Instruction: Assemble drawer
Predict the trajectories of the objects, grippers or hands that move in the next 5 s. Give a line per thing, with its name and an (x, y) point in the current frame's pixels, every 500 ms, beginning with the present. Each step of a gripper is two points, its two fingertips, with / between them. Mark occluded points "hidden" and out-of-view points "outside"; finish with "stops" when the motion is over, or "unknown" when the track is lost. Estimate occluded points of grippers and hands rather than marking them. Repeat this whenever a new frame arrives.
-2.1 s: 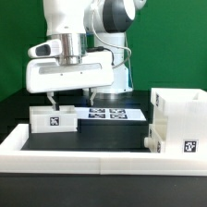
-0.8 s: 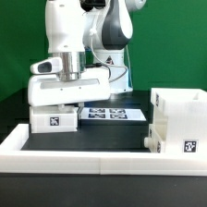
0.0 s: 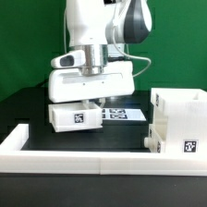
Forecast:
white drawer tray with knob: (76, 117) (84, 115) (91, 117) (98, 118) (105, 118) (112, 118) (119, 120) (127, 121) (133, 121) (138, 122) (139, 122)
gripper: (94, 117)/(96, 117) (101, 116)/(102, 115) (99, 116)/(100, 116) (99, 118)/(100, 118) (101, 116)/(101, 116) (103, 117)/(103, 117) (111, 118)/(111, 117) (111, 119)/(111, 119) (122, 119)/(122, 119) (125, 120)/(124, 119) (125, 120)/(125, 119)

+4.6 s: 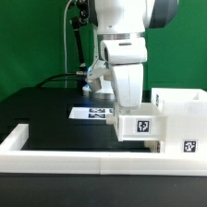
white drawer tray with knob: (139, 122) (139, 122) (139, 123) (142, 122) (151, 122) (153, 122) stops
gripper: (125, 120)/(125, 119) (125, 120)/(125, 119) (125, 121)/(125, 120) (126, 120)/(126, 120) (135, 120)/(135, 119) (136, 121)/(135, 119) (138, 121)/(133, 113) (133, 99)/(128, 92) (115, 109)/(112, 100) (110, 121)/(107, 110) (114, 135)/(112, 122)

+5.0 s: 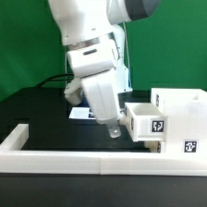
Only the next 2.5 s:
white drawer tray with knob: (153, 122) (157, 121) (159, 121) (160, 122) (164, 122) (169, 122)
gripper: (114, 135)/(112, 122) (133, 133)/(130, 120) (132, 135)/(130, 121) (136, 130)/(129, 120) (139, 131)/(131, 121) (143, 132)/(136, 121)

